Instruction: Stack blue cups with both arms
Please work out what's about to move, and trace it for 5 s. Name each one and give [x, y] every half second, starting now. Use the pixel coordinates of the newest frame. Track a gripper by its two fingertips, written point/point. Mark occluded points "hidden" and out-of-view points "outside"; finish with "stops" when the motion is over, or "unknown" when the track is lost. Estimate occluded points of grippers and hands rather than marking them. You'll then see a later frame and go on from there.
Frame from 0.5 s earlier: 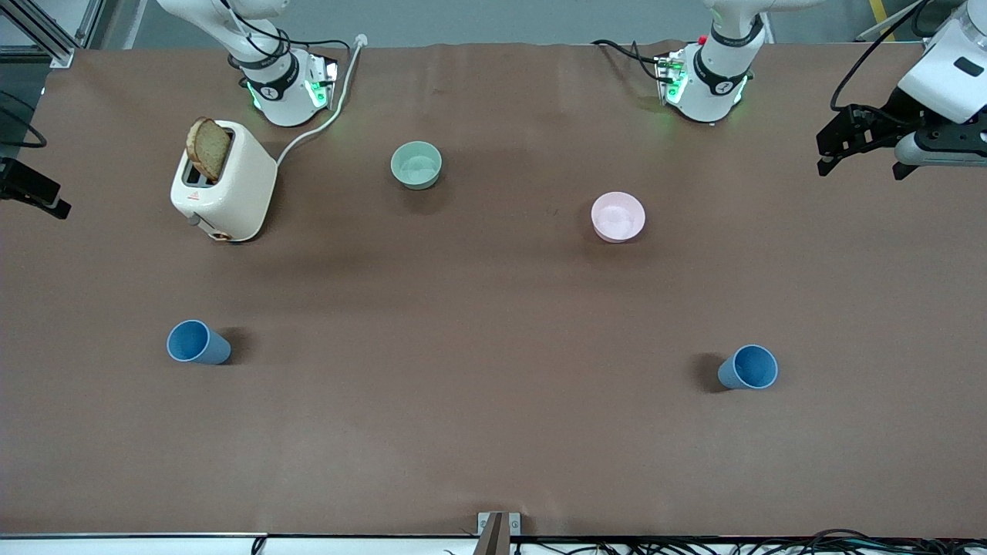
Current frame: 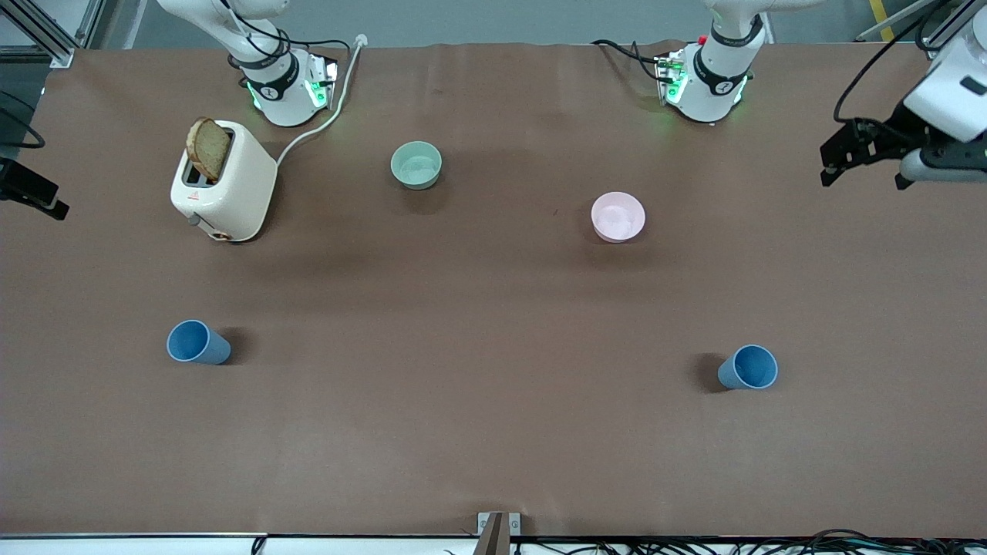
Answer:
blue cup: [197, 342] [197, 342] [197, 342] [197, 342] [197, 342] [197, 342] [191, 340] [222, 348] [394, 307] [447, 288] [496, 271]
blue cup: [748, 368] [748, 368] [748, 368] [748, 368] [708, 373] [555, 323] [497, 307] [492, 301] stops
robot's left gripper: [826, 184]/[894, 188] [780, 312]/[835, 314] [747, 363]/[790, 364] [740, 380]/[762, 380] [721, 376]/[723, 376] [567, 324]/[569, 323] [504, 304]/[506, 304] [504, 322]/[531, 312] [662, 287]/[722, 278] [794, 200]/[865, 203] [815, 201]/[883, 208]
robot's right gripper: outside/[64, 214] [4, 213]/[69, 219] [80, 308]/[133, 311] [130, 335]/[175, 338] [148, 338]/[191, 340] [170, 340]/[192, 340] [174, 339]/[175, 339] [196, 348]/[197, 348] [377, 303]/[378, 304] [473, 244]/[475, 245] [482, 265]/[484, 265]

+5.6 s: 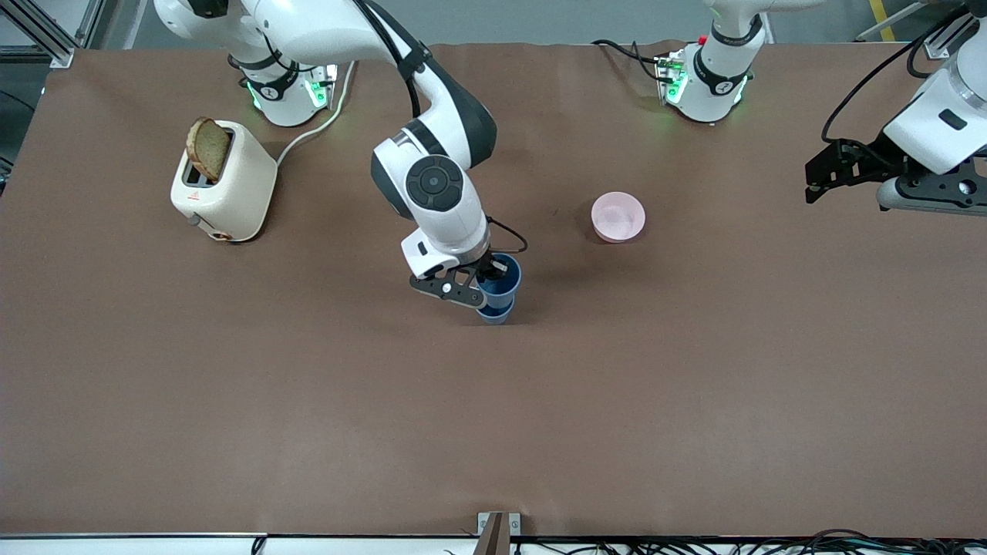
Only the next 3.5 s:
robot's left gripper: [810, 198]/[878, 205] [810, 198]/[878, 205] [804, 198]/[872, 205] [818, 198]/[887, 205] [823, 198]/[894, 204] [831, 199]/[901, 205] stops
robot's right gripper: [479, 276]/[481, 277] [476, 280]/[477, 280] [472, 282]/[473, 283] [466, 280]/[482, 284] [395, 305]/[440, 321] [191, 305]/[243, 325] outside/[53, 254] outside/[45, 202]

